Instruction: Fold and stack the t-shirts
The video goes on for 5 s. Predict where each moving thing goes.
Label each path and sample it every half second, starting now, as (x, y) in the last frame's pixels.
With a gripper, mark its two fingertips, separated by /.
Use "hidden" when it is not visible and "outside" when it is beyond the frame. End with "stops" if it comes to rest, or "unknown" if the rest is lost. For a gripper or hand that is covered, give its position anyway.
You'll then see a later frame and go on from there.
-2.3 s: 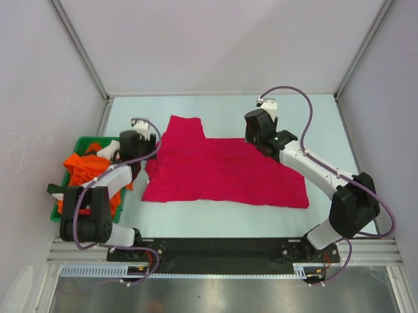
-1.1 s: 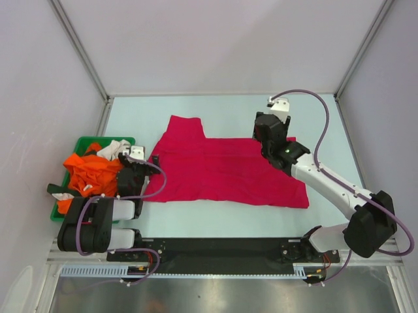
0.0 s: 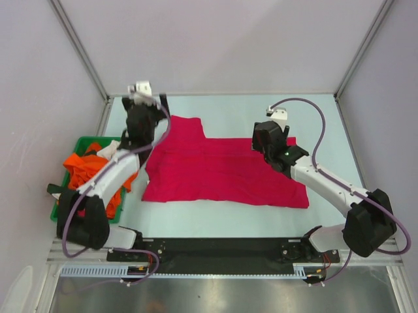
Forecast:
robot's left gripper: (140, 105)/(163, 103) (162, 117)/(181, 114) (155, 113)/(173, 106) (166, 113)/(174, 111) (168, 119)/(179, 116) (169, 118)/(173, 117) (171, 117)/(171, 117) (172, 116)/(172, 116) (174, 108)/(174, 108) (178, 109)/(178, 109) (179, 110)/(179, 110)
robot's right gripper: (258, 140)/(274, 141) (255, 130)/(271, 131) (260, 125)/(277, 127) (262, 129)/(278, 130) (260, 129)/(276, 130) (259, 129)/(275, 130) (259, 129)/(275, 131) (261, 128)/(277, 130) (295, 127)/(308, 133) (289, 125)/(298, 129) (289, 130)/(297, 134)

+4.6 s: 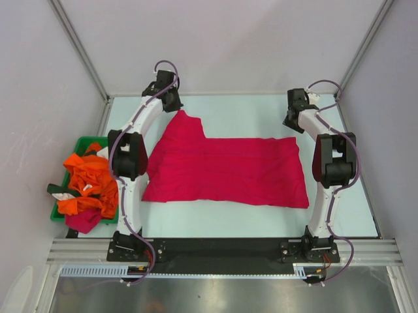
crimson t-shirt: (220, 169) (220, 169) (220, 169) (220, 169) (223, 163) (223, 162) (223, 163) (223, 163) (224, 168) (225, 175) (226, 178)
robot's left gripper: (178, 109)/(178, 109) (179, 111)/(179, 111) (180, 112)/(180, 112) (179, 113)/(179, 113) (176, 101)/(176, 101) (170, 102)/(170, 102) (163, 103)/(163, 103) (158, 106)/(158, 106) (151, 116)/(151, 116) (149, 137)/(149, 137) (148, 153)/(148, 153)
robot's right gripper: (291, 126)/(299, 130) (288, 132)/(296, 136) (288, 137)/(294, 140) (293, 138)/(293, 138) (296, 124)/(296, 124) (306, 129)/(306, 129) (308, 136)/(308, 136) (309, 135)/(309, 135) (311, 146)/(311, 146) (310, 158)/(310, 158) (308, 170)/(308, 170)

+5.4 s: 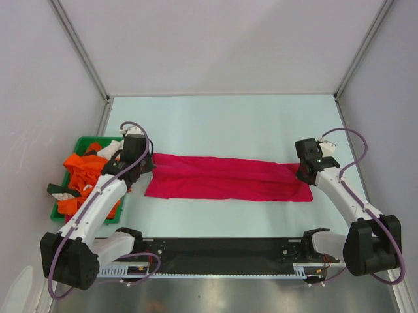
robot's left gripper: (148, 164)/(148, 164) (149, 168)/(149, 168) (151, 173)/(152, 173) (151, 162)/(159, 159) (167, 163)/(167, 163) (172, 165)/(172, 165) (176, 163)/(176, 163) (178, 160)/(178, 160) (169, 149)/(177, 147) (177, 158)/(184, 155) (185, 159)/(190, 158)
robot's right gripper: (307, 179)/(307, 179) (303, 187)/(303, 187) (301, 194)/(305, 197) (298, 163)/(299, 164) (293, 169)/(293, 169) (291, 173)/(291, 173) (293, 168)/(293, 168) (294, 161)/(294, 161) (287, 141)/(291, 143) (263, 138)/(270, 140) (266, 151)/(272, 152)

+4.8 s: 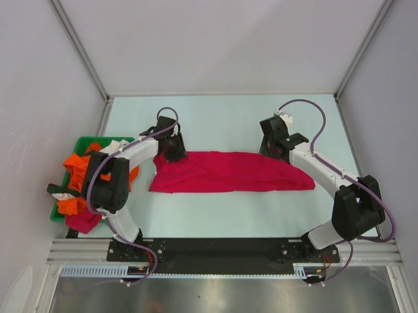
robot's left gripper: (180, 160)/(187, 158) (186, 159)/(188, 158) (184, 163)/(184, 163) (185, 174)/(185, 174) (186, 191)/(186, 191) (180, 195)/(199, 192) (184, 176)/(194, 174) (179, 172)/(190, 169) (179, 172)/(190, 169) (180, 169)/(189, 167) (188, 154)/(188, 154)
robot's right gripper: (265, 151)/(271, 152) (266, 152)/(272, 153) (266, 152)/(272, 154) (264, 158)/(269, 159) (263, 158)/(269, 159) (263, 158)/(269, 159) (267, 161)/(268, 161) (278, 167)/(280, 167) (277, 165)/(280, 166) (279, 173)/(282, 175) (276, 180)/(276, 181)

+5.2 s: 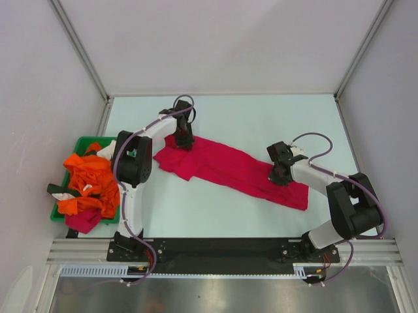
robot's left gripper: (189, 150)/(189, 150) (196, 135)/(196, 135) (195, 134)/(199, 133) (186, 138)/(198, 135) (174, 149)/(184, 147) (179, 144)/(187, 142) (186, 134)/(192, 133) (196, 128)/(202, 127) (192, 130)/(201, 128) (202, 137)/(209, 136) (210, 153)/(216, 153)
robot's right gripper: (274, 182)/(274, 182) (262, 190)/(262, 190) (253, 189)/(261, 191) (281, 165)/(290, 169) (282, 171)/(290, 175) (281, 174)/(290, 179) (265, 188)/(273, 191) (237, 207)/(246, 209) (248, 191)/(257, 193) (241, 140)/(241, 140) (240, 151)/(240, 151)

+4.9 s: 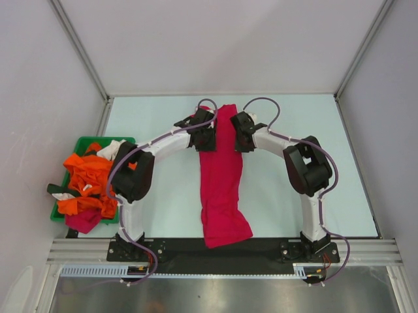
robot's left gripper: (209, 151)/(216, 151) (211, 153)/(217, 153) (214, 151)/(220, 151) (214, 145)/(219, 144) (211, 136)/(216, 135) (192, 136)/(208, 135) (190, 188)/(212, 187) (192, 222)/(207, 223) (199, 230)/(216, 231) (201, 229)/(219, 230) (203, 230)/(221, 230)
robot's right gripper: (241, 150)/(241, 150) (234, 144)/(234, 144) (231, 142)/(231, 142) (233, 137)/(233, 137) (236, 128)/(236, 128) (236, 130)/(254, 134) (244, 177)/(256, 178) (257, 207)/(264, 207) (248, 217)/(254, 217) (247, 224)/(253, 224) (246, 224)/(246, 224)

